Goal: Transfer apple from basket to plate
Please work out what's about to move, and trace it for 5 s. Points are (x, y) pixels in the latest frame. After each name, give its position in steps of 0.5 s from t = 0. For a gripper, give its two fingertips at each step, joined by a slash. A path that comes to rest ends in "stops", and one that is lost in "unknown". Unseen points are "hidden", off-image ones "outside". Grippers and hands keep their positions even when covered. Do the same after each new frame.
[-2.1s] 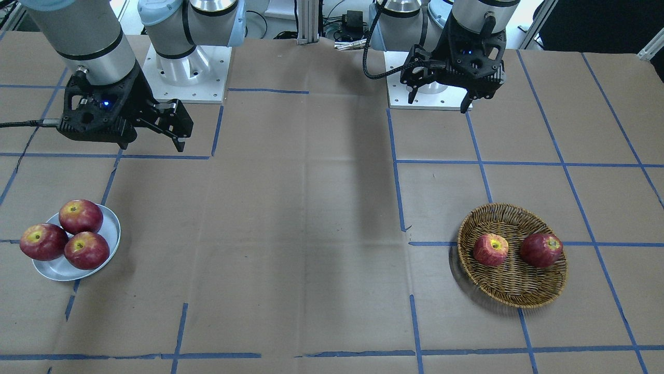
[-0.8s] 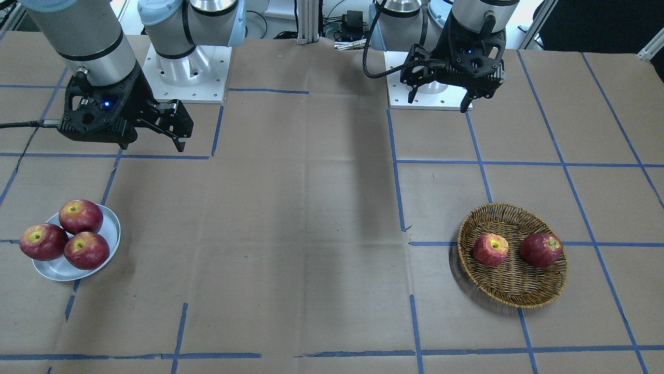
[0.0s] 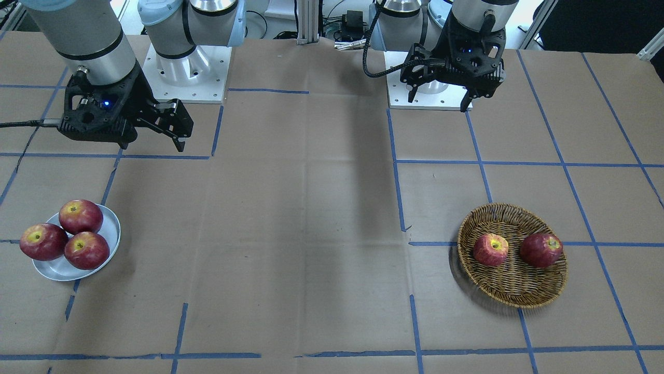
red-yellow apple: (491, 249) (491, 249) (491, 249) (491, 249) (491, 249) (491, 249) (481, 247) (458, 240) (435, 234) (355, 223) (309, 223)
robot's left gripper: (459, 109)/(412, 100) (464, 120)/(417, 109) (494, 172)/(450, 158) (520, 228)/(479, 215) (513, 249)/(475, 238) (508, 255)/(471, 243) (502, 256)/(468, 245) (498, 255)/(478, 249) (452, 238)/(429, 235) (353, 217)/(330, 216) (313, 228)/(292, 225)

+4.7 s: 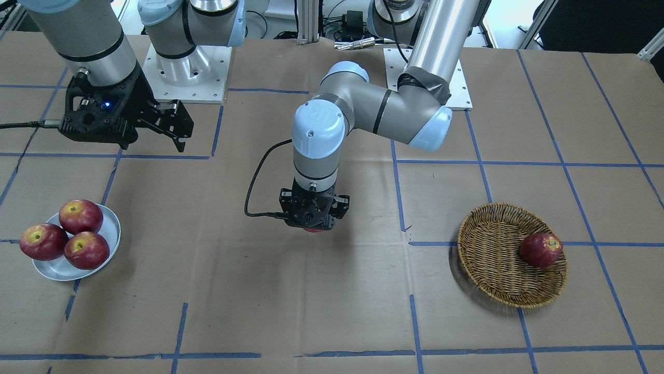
red-yellow apple: (314, 218) (304, 227) stops
robot's left gripper: (326, 221)/(304, 218) (311, 231)/(289, 228) (316, 231)/(284, 226) (319, 228)/(281, 222) (346, 194)/(302, 188) (422, 132)/(373, 124) (429, 125)/(383, 115) (443, 123)/(396, 117) (448, 117)/(400, 112) stops
robot's right gripper: (180, 147)/(129, 145) (180, 147)/(129, 145) (180, 147)/(129, 145) (180, 148)/(129, 145) (181, 148)/(129, 146) (185, 154)/(133, 151) (249, 167)/(198, 164) (305, 202)/(260, 200) (313, 219)/(271, 218) (317, 232)/(279, 230) (318, 232)/(283, 231)

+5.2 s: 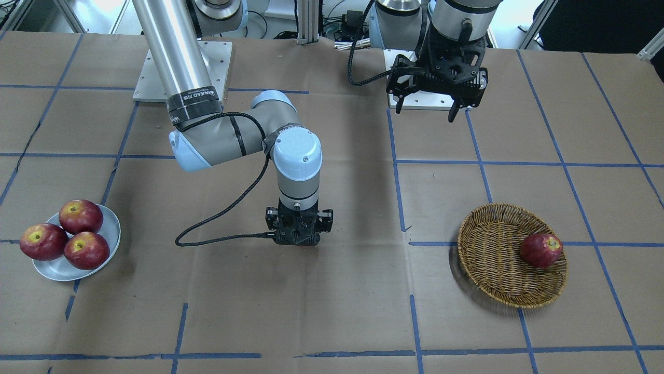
red-yellow apple: (303, 231) (292, 231) (223, 223) (129, 214) (83, 219) (50, 224) (52, 224) stops
robot's right gripper: (317, 233)/(282, 232) (308, 237)/(286, 236) (254, 227)/(228, 225) (139, 212)/(110, 213) (74, 210)/(46, 212) (70, 227)/(43, 230) (68, 226)/(41, 229) (73, 227)/(37, 230) (61, 224)/(9, 228) (86, 186)/(29, 189) (154, 165)/(99, 164)

